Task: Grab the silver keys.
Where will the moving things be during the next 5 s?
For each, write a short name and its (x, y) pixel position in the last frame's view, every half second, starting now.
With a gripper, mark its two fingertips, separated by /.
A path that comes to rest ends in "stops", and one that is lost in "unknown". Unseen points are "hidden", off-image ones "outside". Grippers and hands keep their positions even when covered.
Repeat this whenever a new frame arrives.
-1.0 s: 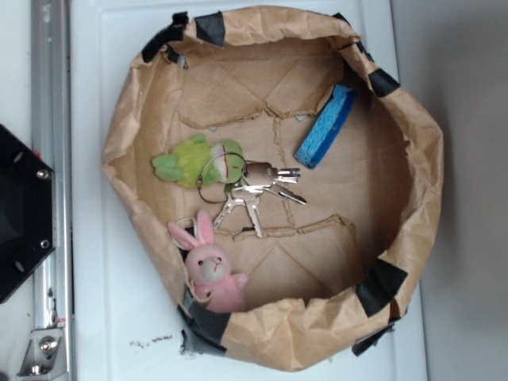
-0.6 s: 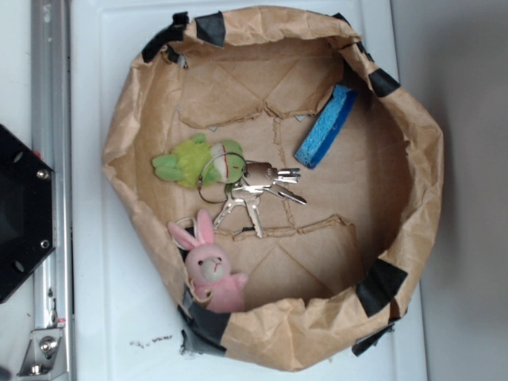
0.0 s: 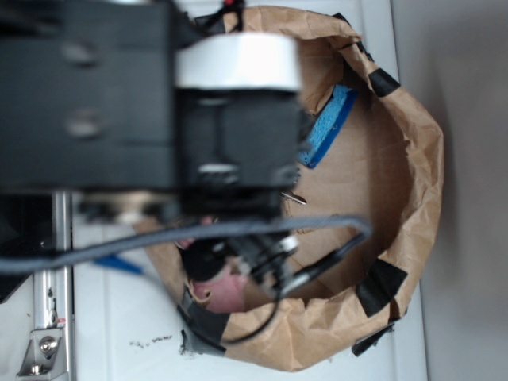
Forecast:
green plush frog: hidden hidden hidden hidden hidden (200, 162) hidden hidden hidden hidden (200, 173)
robot's right gripper: (199, 147)/(249, 238) (207, 119)/(257, 191) (196, 121)/(242, 184) (210, 144)/(253, 205) (197, 138)/(234, 199) (197, 145)/(228, 206) (199, 144)/(228, 206) (202, 148)/(229, 207) (207, 161)/(225, 198) (206, 163)/(223, 198) (200, 162)/(221, 207)

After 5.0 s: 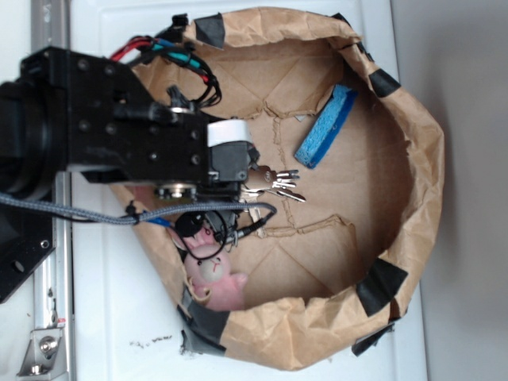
green plush frog: (200, 173) (200, 174) (200, 175) (200, 174) (199, 173) (198, 173) (198, 172) (198, 172) (198, 170) (205, 163) (227, 171)
robot's right gripper: (200, 162)/(221, 207) (199, 153)/(226, 215) (200, 154)/(227, 217) (197, 150)/(225, 212) (198, 148)/(227, 211) (207, 145)/(237, 208) (214, 157)/(233, 195) (220, 166)/(229, 183) (222, 164)/(231, 181) (243, 184)/(254, 201) (291, 206)/(304, 226)

